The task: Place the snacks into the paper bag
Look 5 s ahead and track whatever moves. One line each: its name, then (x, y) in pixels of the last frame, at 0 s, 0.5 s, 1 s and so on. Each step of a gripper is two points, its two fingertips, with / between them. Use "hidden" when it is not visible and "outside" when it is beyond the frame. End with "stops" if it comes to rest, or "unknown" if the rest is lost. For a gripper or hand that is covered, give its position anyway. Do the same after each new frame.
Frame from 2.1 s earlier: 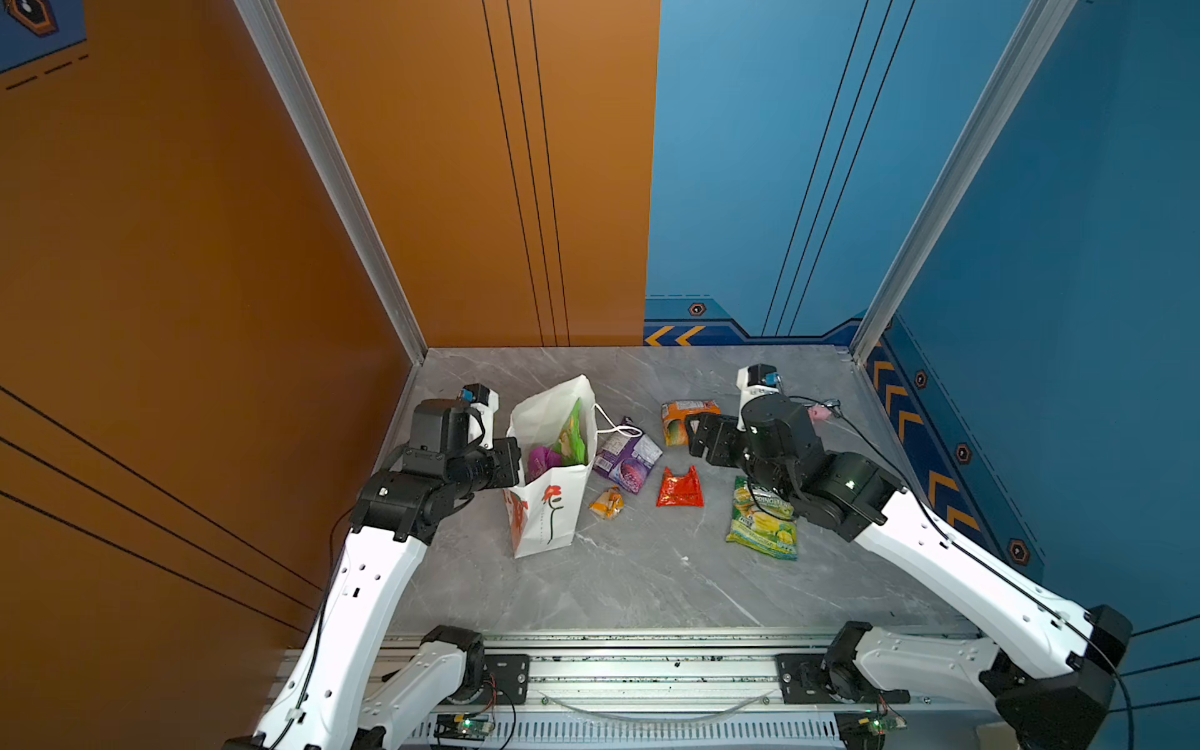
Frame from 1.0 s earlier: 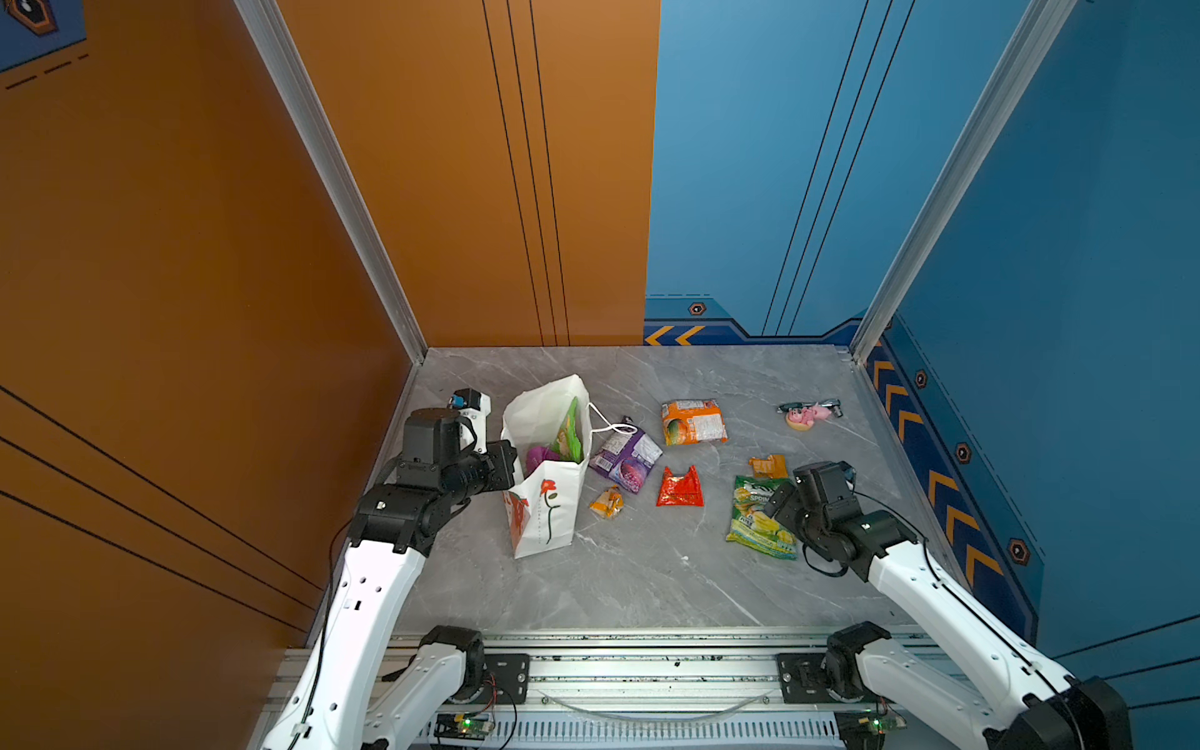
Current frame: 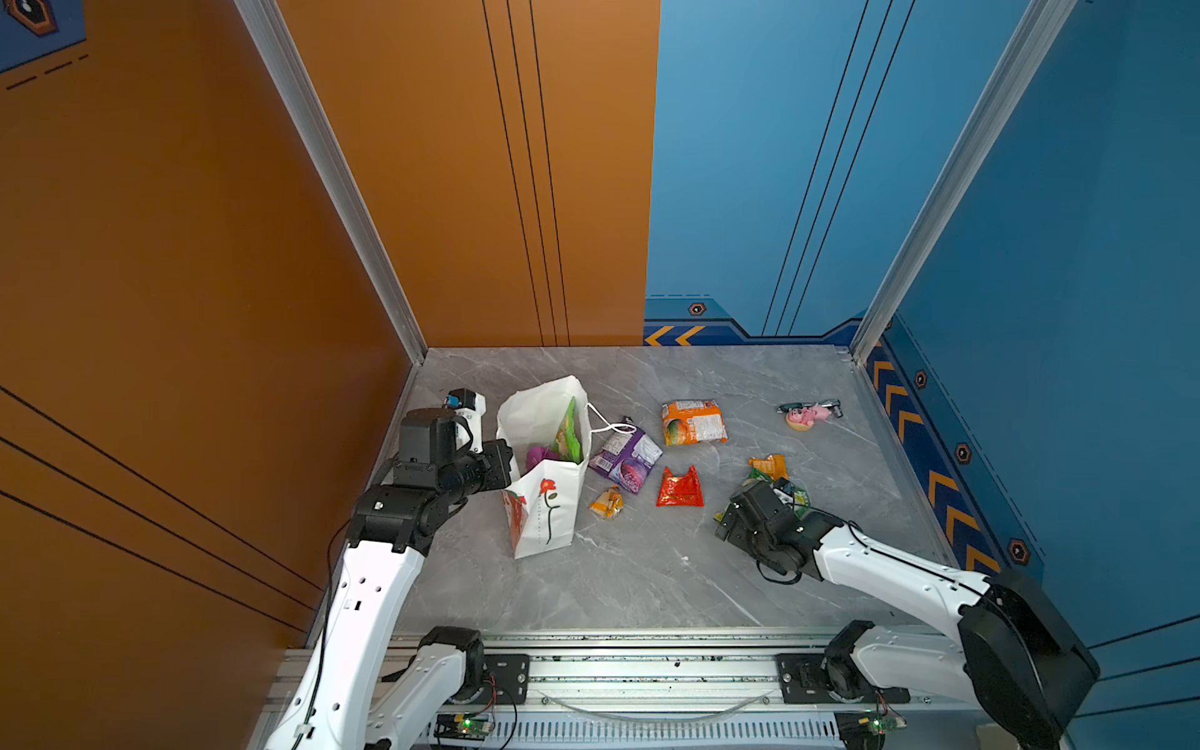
green and yellow snack bag: (765, 512) (763, 514) (760, 516) (755, 517) (737, 516) (737, 516) (736, 514) (735, 511) (741, 510) (736, 490) (718, 456)
robot's right gripper: (723, 525)/(763, 549) (713, 496)/(757, 513) (787, 474)/(831, 500) (766, 487)/(807, 509) (740, 509)/(780, 530) (755, 499)/(789, 518) (748, 512)/(776, 523) (753, 516)/(754, 517) (758, 514)/(759, 515) (772, 504)/(774, 505) (777, 492)/(779, 492)

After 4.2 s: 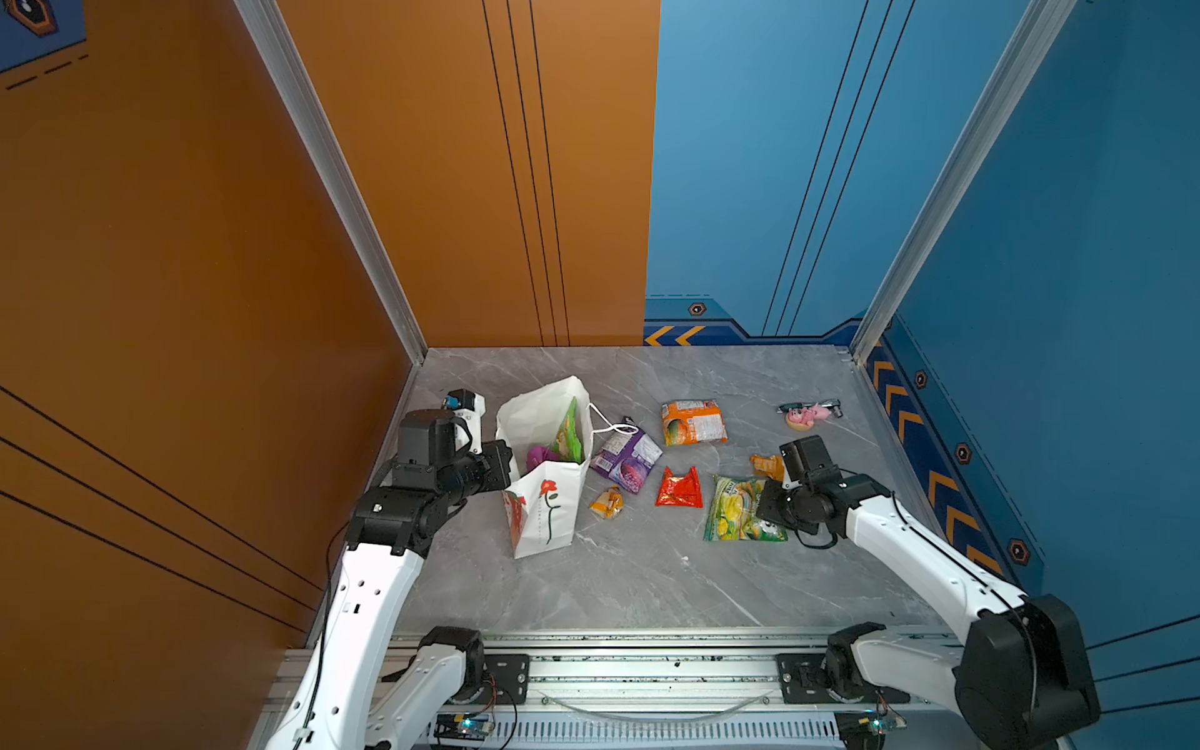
white paper bag with flower print: (547, 467) (556, 467) (564, 467) (572, 467) (573, 468) (575, 469) (578, 472) (583, 476) stops
green and yellow snack bag: (746, 510) (729, 476) (711, 442) (694, 409) (640, 418) (604, 433) (597, 451) (593, 463) (585, 474) (594, 470) hidden
robot's left gripper: (512, 451)/(512, 451) (518, 452)/(519, 452) (531, 451)/(532, 451) (540, 450)/(541, 450) (547, 451)/(547, 451) (549, 448)/(549, 448) (553, 448)/(553, 448) (558, 450)/(558, 450) stops
robot's right gripper: (765, 511)/(766, 511) (776, 499)/(777, 499) (772, 465)/(774, 465) (711, 413)/(713, 413) (641, 413)/(643, 413) (620, 437)/(622, 437) (608, 456)/(609, 456) (595, 462)/(597, 462) (582, 476)/(584, 475) (581, 477)/(582, 477) (607, 455)/(609, 456)

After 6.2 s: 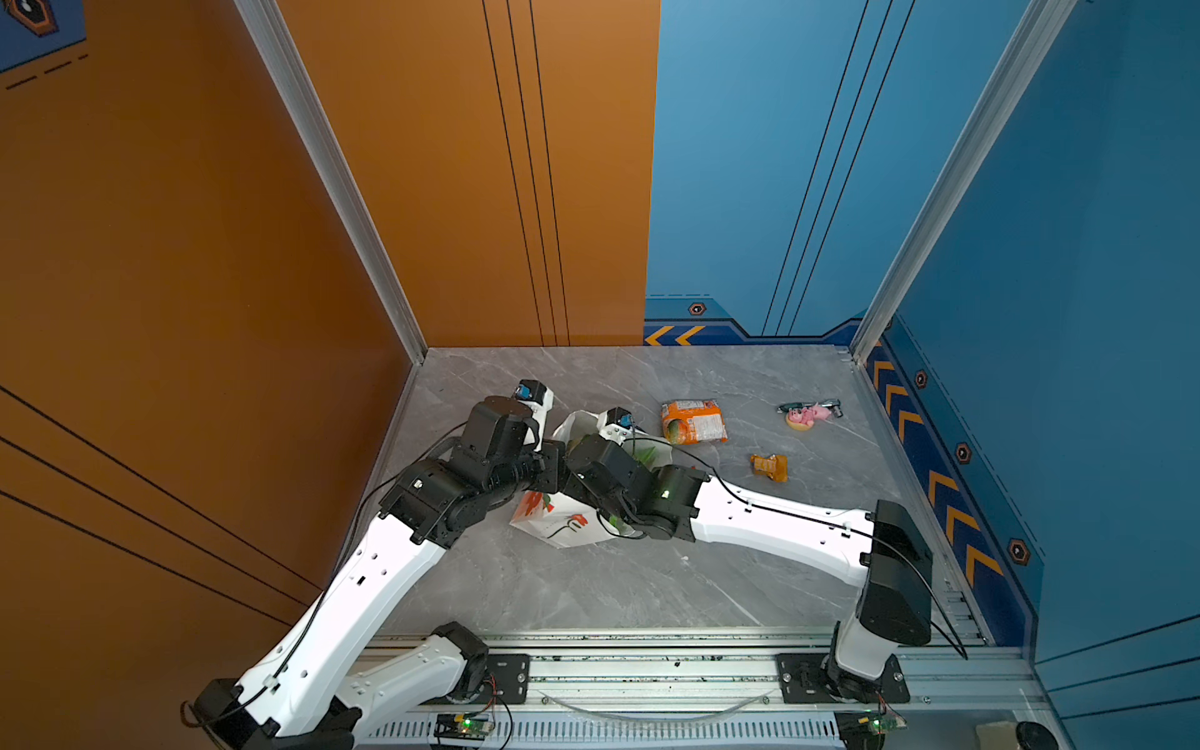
white paper bag with flower print: (591, 480) (590, 480) (579, 475) (557, 469) (538, 471) stops
green and yellow snack bag: hidden hidden hidden (541, 465) (519, 465) stops
orange and white snack bag: (694, 422) (694, 422) (694, 422) (694, 422) (694, 422) (694, 422) (694, 422) (694, 423) (696, 442) stops
robot's left gripper: (564, 451)/(564, 451) (563, 450)/(564, 450) (552, 444)/(552, 444) (517, 446)/(517, 446) (507, 453)/(507, 453) (506, 455)/(506, 455) (504, 455)/(504, 455) stops
robot's right gripper: (567, 466)/(571, 467) (558, 463)/(583, 469) (561, 451)/(592, 456) (646, 424)/(684, 429) (709, 449)/(746, 460) (728, 429)/(764, 441) (708, 412)/(740, 420) (693, 409)/(723, 416) (708, 438)/(739, 447) (720, 444)/(749, 463) (714, 444)/(735, 464)

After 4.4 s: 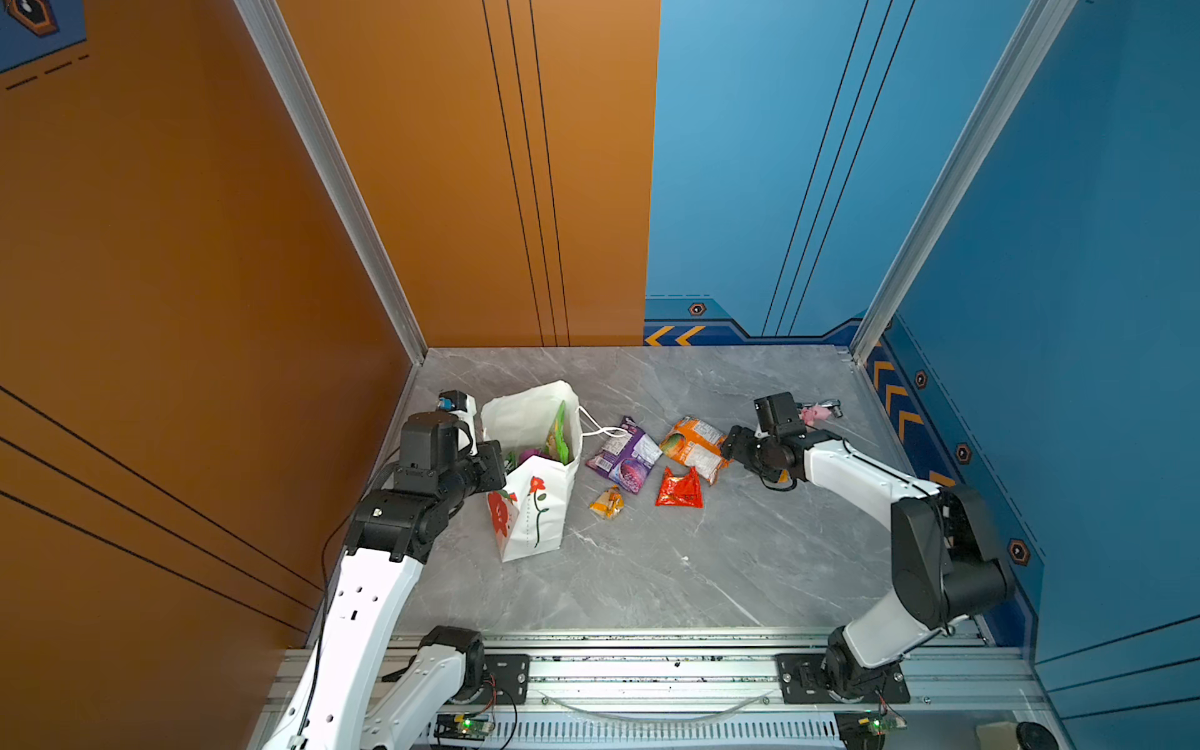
orange and white snack bag: (696, 448) (696, 448) (694, 448) (702, 450) (724, 467) (752, 489) (755, 500) (771, 489) (756, 441) (711, 407) (638, 414)
robot's left gripper: (498, 450)/(498, 450) (497, 450)/(498, 450) (497, 450)/(498, 450) (497, 450)/(497, 450) (498, 450)/(499, 450) (508, 448)/(508, 447) (512, 448)/(512, 448) (522, 451)/(522, 451) stops
robot's right gripper: (721, 447)/(752, 463) (714, 442)/(738, 464) (714, 455)/(727, 468) (723, 458)/(724, 459) (749, 477)/(750, 478) (772, 491)/(773, 491) (776, 501)/(777, 501) (782, 485)/(784, 485) (770, 439)/(771, 439) (726, 409)/(727, 409) (653, 401)/(655, 400)

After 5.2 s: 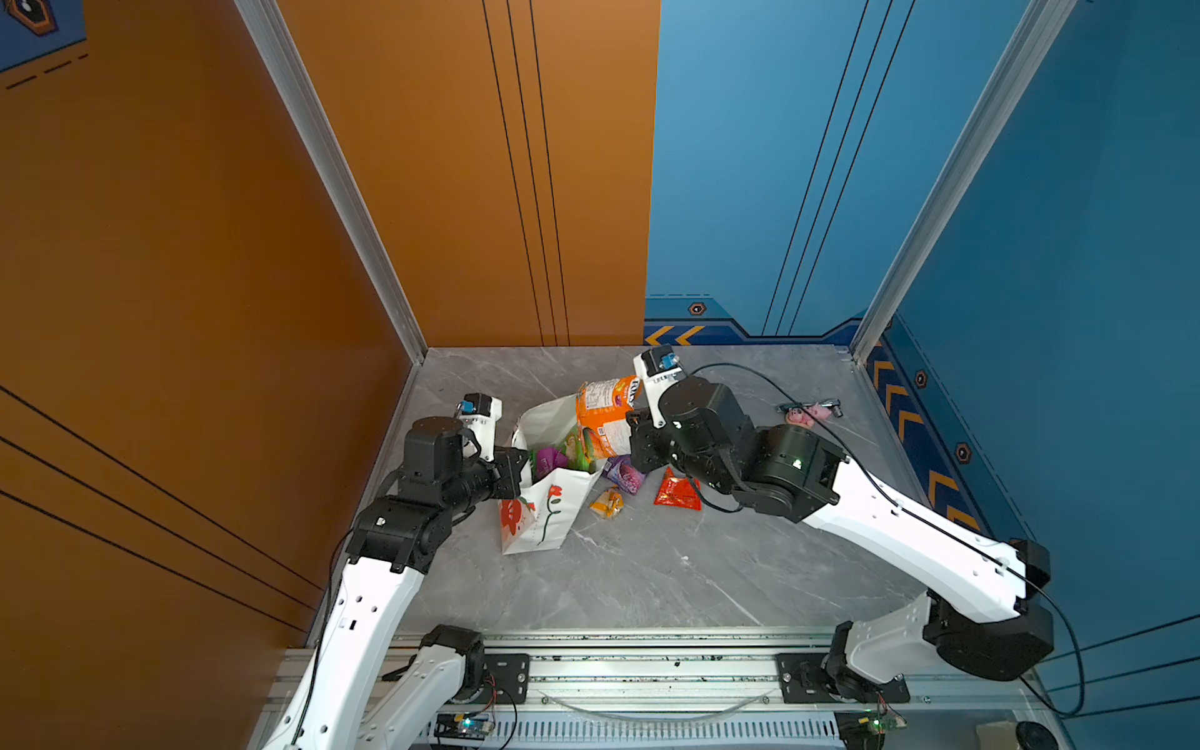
white paper bag with flower print: (555, 469) (557, 472) (559, 476) (559, 478) (564, 478) (590, 479) stops
green and yellow snack bag: (534, 467) (540, 469) hidden hidden hidden (578, 489) (566, 491) hidden hidden hidden hidden
orange and white snack bag: (609, 416) (593, 442) (576, 454) (571, 460) (572, 458) (592, 451) (587, 458) (570, 467) stops
small orange snack packet: (607, 502) (607, 502) (607, 502) (607, 502) (611, 504) (632, 509) stops
robot's left gripper: (529, 454)/(530, 454) (534, 455)/(534, 455) (538, 457)/(538, 457) (538, 457)/(538, 457) (540, 459)/(540, 459) (574, 442)/(574, 442) (552, 459)/(552, 459) (545, 460)/(545, 460) (545, 465)/(545, 465) stops
robot's right gripper: (628, 417)/(629, 416) (609, 445)/(610, 444) (585, 461)/(586, 460) (567, 472)/(568, 471) (565, 466)/(567, 465) (625, 439)/(626, 439) (583, 463)/(585, 462) (558, 470)/(559, 470) (564, 472)/(565, 471) (562, 492)/(563, 491) (561, 471)/(562, 470)

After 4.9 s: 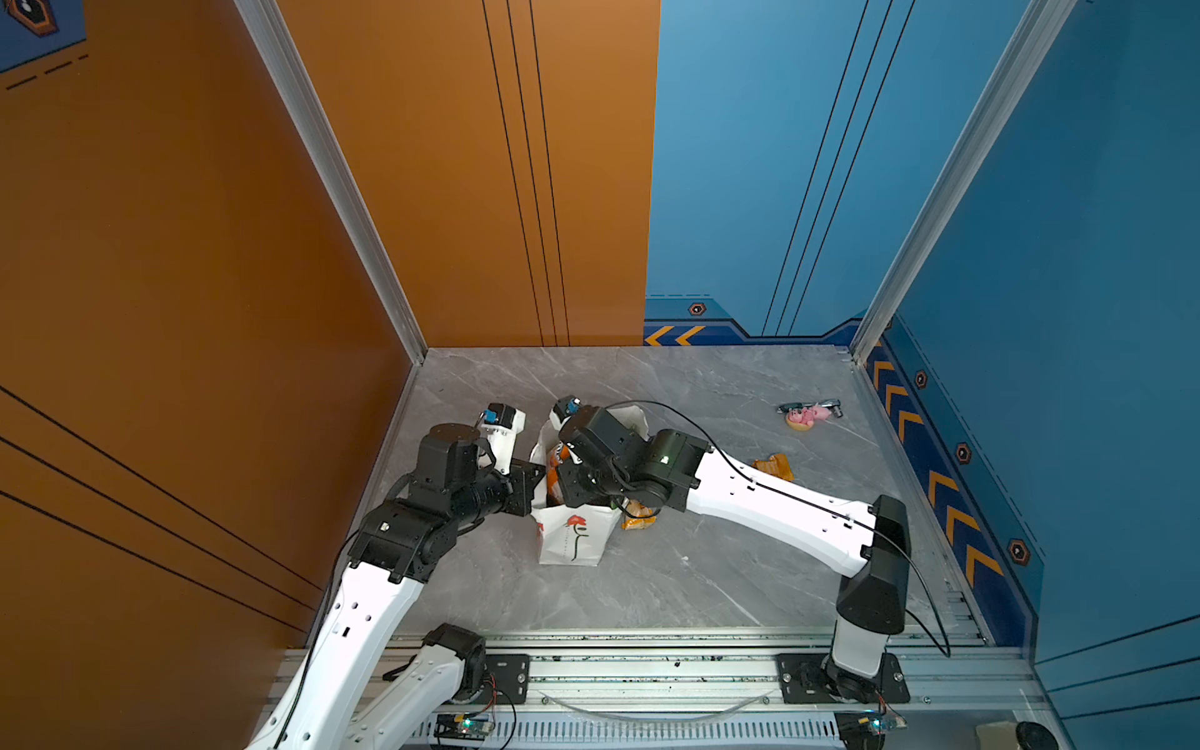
white paper bag with flower print: (585, 484) (581, 484) (575, 486) (570, 486) (567, 486) (566, 485) (562, 484) (552, 483) stops
orange and white snack bag: (568, 476) (567, 474) (562, 471) (556, 471) (552, 470) (550, 469) (545, 470) (534, 474) stops
robot's left gripper: (546, 470)/(547, 470) (543, 468)/(543, 468) (541, 469)/(541, 469) (536, 470)/(536, 470) (534, 469)/(534, 469) (528, 467)/(528, 467) (522, 467)/(522, 467) (509, 474)/(509, 474) stops
robot's right gripper: (564, 473)/(565, 472) (565, 468)/(567, 468) (565, 471)/(566, 470) (557, 468)/(558, 467) (541, 474)/(561, 464) (553, 450)/(592, 432) (623, 429)/(663, 418) (689, 415)/(725, 420) (672, 426)/(706, 430) (641, 425)/(670, 425) (634, 436)/(658, 435)

